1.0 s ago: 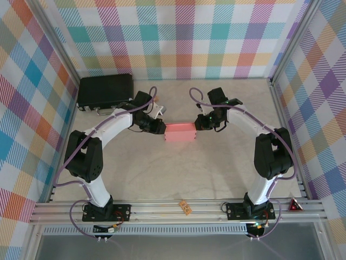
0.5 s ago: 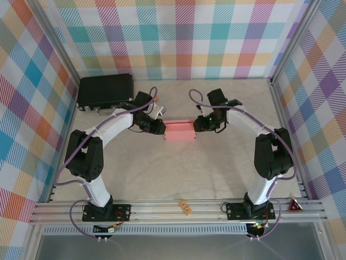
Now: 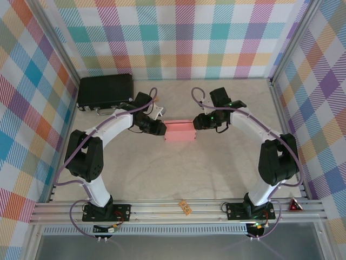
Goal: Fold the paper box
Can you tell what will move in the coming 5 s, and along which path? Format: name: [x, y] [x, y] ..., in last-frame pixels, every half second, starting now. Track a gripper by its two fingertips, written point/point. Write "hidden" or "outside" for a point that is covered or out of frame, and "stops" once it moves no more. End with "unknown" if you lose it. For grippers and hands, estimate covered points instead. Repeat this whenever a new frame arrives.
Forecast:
pink paper box: [180, 131] [180, 131] [180, 131] [180, 131] [180, 131] [180, 131] [180, 132] [180, 132] [180, 133] [180, 136] [181, 139]
robot's left gripper: [162, 132]/[165, 133] [160, 128]/[167, 129] [159, 119]/[168, 118] [161, 123]/[169, 121] [164, 123]/[169, 122] [164, 126]/[168, 125] [159, 127]/[167, 126] [162, 129]/[167, 128] [163, 130]/[168, 130] [163, 134]/[168, 134] [163, 141]/[169, 141]
robot's right gripper: [194, 126]/[200, 126] [195, 121]/[201, 121] [195, 112]/[202, 112] [193, 117]/[201, 117] [192, 119]/[199, 119] [192, 123]/[198, 123] [192, 127]/[198, 127] [192, 129]/[198, 129] [192, 130]/[197, 130] [191, 137]/[197, 136] [192, 143]/[199, 142]

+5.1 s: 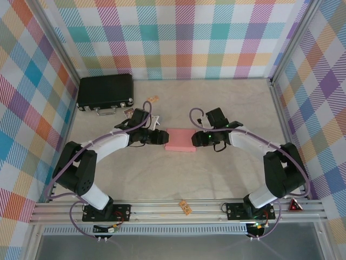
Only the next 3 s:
robot's left gripper: [161, 139]/[168, 139] [127, 128]/[143, 128] [103, 128]/[122, 124] [111, 126]/[129, 125] [115, 126]/[133, 127] [110, 129]/[128, 128] [110, 129]/[128, 128]
robot's right gripper: [194, 142]/[201, 141] [222, 134]/[232, 135] [238, 130]/[249, 132] [232, 126]/[243, 127] [230, 123]/[241, 123] [227, 125]/[244, 125] [227, 125]/[244, 125]

